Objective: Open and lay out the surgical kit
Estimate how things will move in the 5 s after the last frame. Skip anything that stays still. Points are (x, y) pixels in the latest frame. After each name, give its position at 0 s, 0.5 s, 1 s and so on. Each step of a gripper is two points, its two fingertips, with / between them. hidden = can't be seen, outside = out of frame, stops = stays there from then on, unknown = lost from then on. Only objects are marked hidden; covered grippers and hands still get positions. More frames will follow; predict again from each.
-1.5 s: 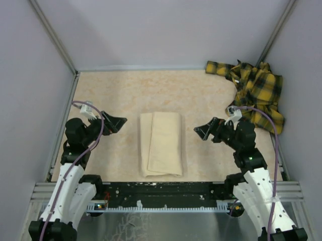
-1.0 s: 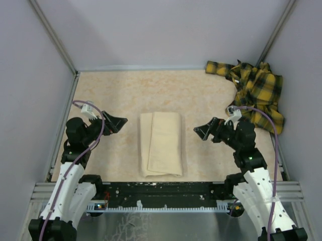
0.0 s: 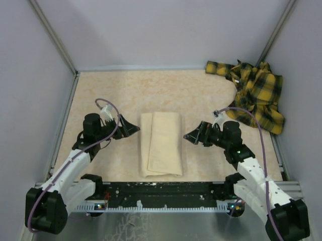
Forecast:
cream wrapping cloth: (161, 144) (161, 144) (161, 144) (160, 143) (156, 135) (151, 119) (148, 105) (146, 101) stops
robot's left gripper: (130, 130)/(139, 128) (140, 135)/(150, 134) (142, 139)/(148, 138) (144, 139)/(147, 138) (142, 130)/(144, 130) (136, 113)/(138, 112) (135, 100)/(136, 100) (132, 96)/(133, 95) (123, 84)/(132, 78) (113, 89)/(123, 85) (112, 98)/(122, 96)
robot's right gripper: (184, 136)/(194, 137) (173, 144)/(184, 145) (170, 144)/(179, 144) (170, 144)/(175, 144) (167, 139)/(171, 139) (160, 118)/(164, 119) (157, 102)/(160, 103) (154, 99)/(157, 100) (155, 95)/(167, 96) (140, 115)/(151, 112) (133, 115)/(143, 110)

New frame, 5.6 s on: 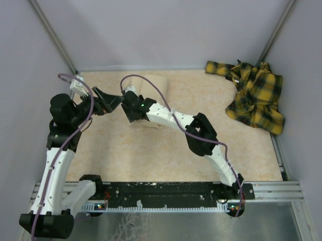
cream wrapping cloth: (147, 101) (148, 102) (151, 103) (162, 104) (163, 104) (163, 104) (163, 104) (163, 105) (160, 105) (151, 105) (144, 106)
robot's left gripper: (113, 99)/(123, 97) (113, 100)/(123, 98) (113, 102)/(124, 99) (118, 108)/(129, 104) (137, 119)/(152, 118) (154, 119)/(169, 124) (154, 119)/(162, 123) (157, 118)/(157, 118) (125, 100)/(125, 100) (101, 112)/(101, 112) (94, 115)/(106, 108)
robot's right gripper: (133, 118)/(142, 113) (139, 114)/(139, 114) (168, 103)/(169, 103) (194, 120)/(197, 121) (196, 116)/(208, 121) (201, 122)/(211, 126) (204, 125)/(213, 130) (203, 127)/(212, 132) (202, 127)/(211, 131) (201, 129)/(210, 133) (198, 126)/(207, 130)

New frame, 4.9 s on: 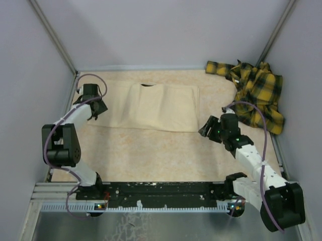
cream wrapping cloth: (144, 106) (144, 106) (144, 106) (144, 106) (144, 106) (144, 106) (144, 107) (145, 108) (138, 121) (137, 130) (137, 132)
robot's left gripper: (92, 116)/(102, 110) (114, 97)/(128, 92) (123, 90)/(136, 87) (126, 87)/(137, 84) (132, 84)/(134, 84) (131, 85)/(133, 84) (126, 79)/(128, 78) (119, 79)/(121, 78) (114, 93)/(117, 92) (112, 98)/(116, 97) (110, 102)/(124, 97)
robot's right gripper: (200, 131)/(208, 134) (184, 97)/(191, 100) (171, 87)/(176, 90) (162, 86)/(168, 89) (161, 86)/(163, 86) (162, 86)/(162, 87) (160, 87)/(161, 87) (146, 117)/(147, 117) (153, 157)/(153, 157) (150, 176)/(152, 175) (162, 138)/(175, 137)

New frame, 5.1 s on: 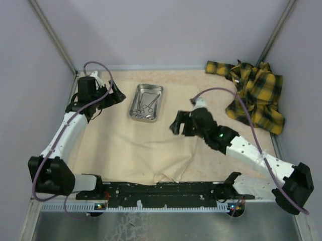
cream wrapping cloth: (137, 133) (137, 133) (139, 131) (140, 129) (142, 127) (143, 123) stops
steel tray with surgical instruments: (146, 103) (146, 103) (146, 101) (146, 100) (146, 98) (146, 95) stops
robot's left gripper: (111, 102)/(125, 96) (110, 92)/(123, 86) (97, 96)/(110, 89) (97, 98)/(104, 95) (95, 95)/(99, 93) (95, 92)/(98, 90) (100, 88)/(105, 85) (129, 108)/(138, 106) (128, 128)/(138, 127) (129, 131)/(139, 130) (130, 131)/(139, 130)
robot's right gripper: (170, 127)/(184, 127) (190, 99)/(202, 101) (190, 98)/(202, 100) (194, 97)/(194, 97) (192, 90)/(192, 90) (190, 86)/(190, 86) (191, 88)/(198, 90) (189, 128)/(196, 130) (192, 154)/(199, 157) (190, 161)/(197, 163) (189, 152)/(189, 152)

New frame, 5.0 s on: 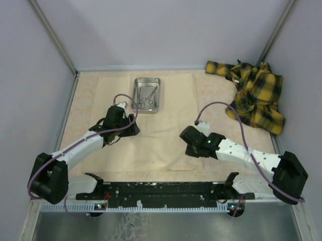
robot's left gripper: (130, 131)/(139, 130) (131, 131)/(140, 130) (132, 131)/(141, 130) (132, 133)/(140, 132) (132, 133)/(140, 132) (132, 133)/(140, 132) (131, 133)/(139, 132) (124, 132)/(139, 130) (118, 134)/(134, 130) (115, 123)/(131, 119) (120, 119)/(136, 115)
robot's right gripper: (188, 152)/(189, 152) (191, 161)/(203, 163) (189, 163)/(203, 165) (194, 161)/(194, 161) (182, 155)/(185, 154) (187, 159)/(195, 156) (192, 160)/(203, 159) (186, 151)/(195, 151) (185, 160)/(192, 160) (178, 146)/(194, 144) (174, 122)/(190, 120)

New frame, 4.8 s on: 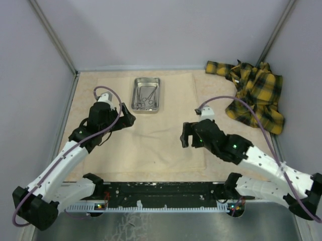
steel tray with surgical instruments: (146, 95) (146, 95) (146, 95) (145, 97) (144, 108) (144, 123) (145, 138) (148, 146) (151, 148) stops
robot's left gripper: (119, 121)/(134, 117) (120, 116)/(136, 112) (122, 126)/(137, 121) (122, 126)/(137, 121) (120, 126)/(134, 122) (118, 127)/(133, 122) (118, 128)/(132, 124) (119, 129)/(133, 125) (121, 132)/(135, 128) stops
robot's right gripper: (181, 137)/(198, 135) (159, 105)/(173, 103) (151, 102)/(161, 101) (158, 108)/(160, 108) (159, 116)/(159, 116) (161, 137)/(162, 137) (161, 152)/(161, 152) (162, 160)/(163, 160) (167, 164)/(174, 164) (167, 148)/(171, 147) (159, 146)/(163, 145)

